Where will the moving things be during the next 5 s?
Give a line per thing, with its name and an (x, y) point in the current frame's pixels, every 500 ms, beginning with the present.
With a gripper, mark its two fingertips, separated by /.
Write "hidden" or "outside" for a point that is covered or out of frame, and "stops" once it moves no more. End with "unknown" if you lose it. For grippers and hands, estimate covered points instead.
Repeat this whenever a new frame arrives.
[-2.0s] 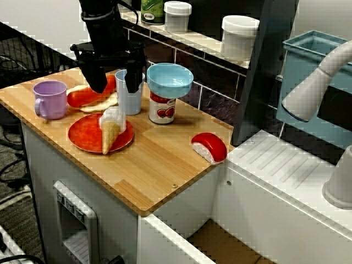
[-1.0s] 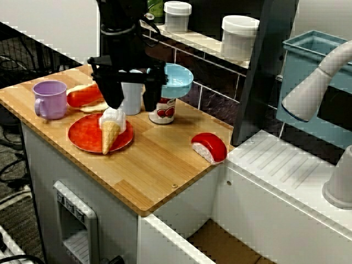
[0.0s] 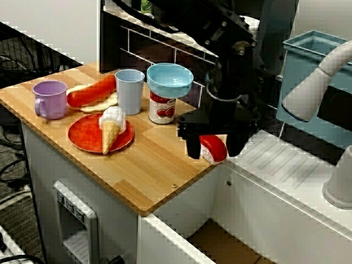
red and white sushi piece: (210, 148) (210, 148) (210, 148) (210, 148) (210, 148) (210, 148) (210, 148) (206, 149) (202, 149) (186, 137) (156, 102)
black robot gripper: (194, 158)/(233, 156) (204, 138)/(240, 134) (204, 133)/(237, 129) (200, 136)/(233, 130) (198, 140)/(230, 133) (195, 146)/(226, 138) (193, 152)/(222, 144) (190, 156)/(219, 148) (188, 159)/(215, 152) (172, 147)/(200, 144) (142, 112)/(170, 110)

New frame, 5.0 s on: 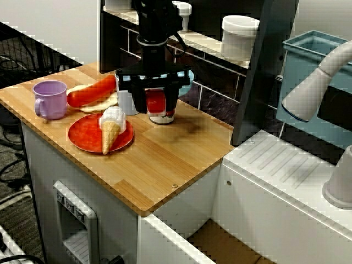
red and white sushi piece: (156, 102) (144, 92) (130, 87) (110, 86) (85, 84) (76, 94) (78, 102) (80, 111) (81, 114) (81, 116) (82, 119)
black robot gripper: (142, 112)/(170, 110) (131, 103)/(160, 101) (117, 98)/(147, 95) (96, 97)/(127, 96) (73, 93)/(102, 92) (64, 103)/(93, 102) (66, 110)/(95, 111) (68, 118)/(96, 120) (68, 121)/(96, 124) stops

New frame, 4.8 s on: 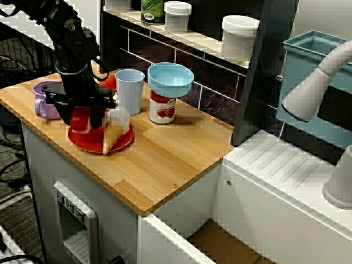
red and white sushi piece: (81, 118) (83, 121) (85, 125) (86, 128) (86, 128) (86, 128) (86, 128) (83, 127) (86, 127) (90, 128) (91, 128)
toy ice cream cone: (114, 127) (115, 127) (116, 128) (117, 128) (117, 128) (119, 128) (119, 128) (117, 128) (117, 124) (117, 120) (116, 119)
black robot gripper: (69, 124)/(96, 128) (70, 119)/(100, 121) (71, 113)/(104, 114) (76, 108)/(111, 108) (93, 113)/(129, 113) (101, 125)/(137, 126) (102, 130)/(137, 131) (100, 134)/(134, 136) (106, 136)/(127, 137) (112, 135)/(121, 136) (105, 128)/(123, 129)

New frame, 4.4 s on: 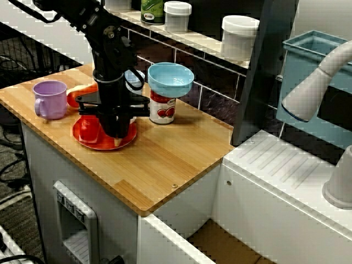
black robot gripper: (113, 136)/(121, 137) (107, 129)/(123, 131) (100, 122)/(124, 124) (94, 115)/(126, 117) (95, 106)/(129, 108) (95, 104)/(127, 107) (93, 104)/(125, 107) (93, 108)/(126, 110) (98, 114)/(130, 116) (102, 117)/(133, 119) (99, 116)/(130, 119)

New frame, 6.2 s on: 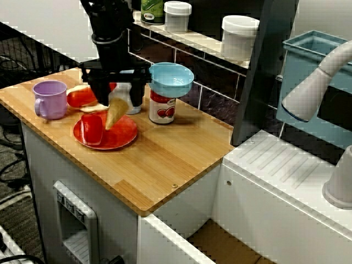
toy ice cream cone: (119, 103) (125, 117) (132, 130) (137, 142) (139, 146) (141, 149) stops
black robot gripper: (104, 105)/(137, 106) (111, 118)/(144, 119) (118, 130)/(151, 132) (123, 141)/(157, 143) (124, 142)/(159, 145) (125, 143)/(160, 146) (118, 135)/(153, 136) (105, 124)/(141, 123) (92, 127)/(121, 128) (93, 129)/(110, 130) (98, 137)/(105, 137)

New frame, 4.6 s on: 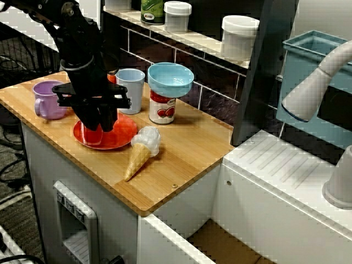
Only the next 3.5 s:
toy ice cream cone: (142, 150) (142, 150) (142, 150) (151, 155) (166, 160) (190, 204) (219, 247) (251, 257)
black robot gripper: (93, 130)/(108, 131) (99, 139)/(106, 140) (104, 150)/(111, 151) (126, 154)/(133, 155) (145, 160)/(151, 161) (157, 171)/(164, 172) (158, 172)/(165, 173) (145, 159)/(154, 160)

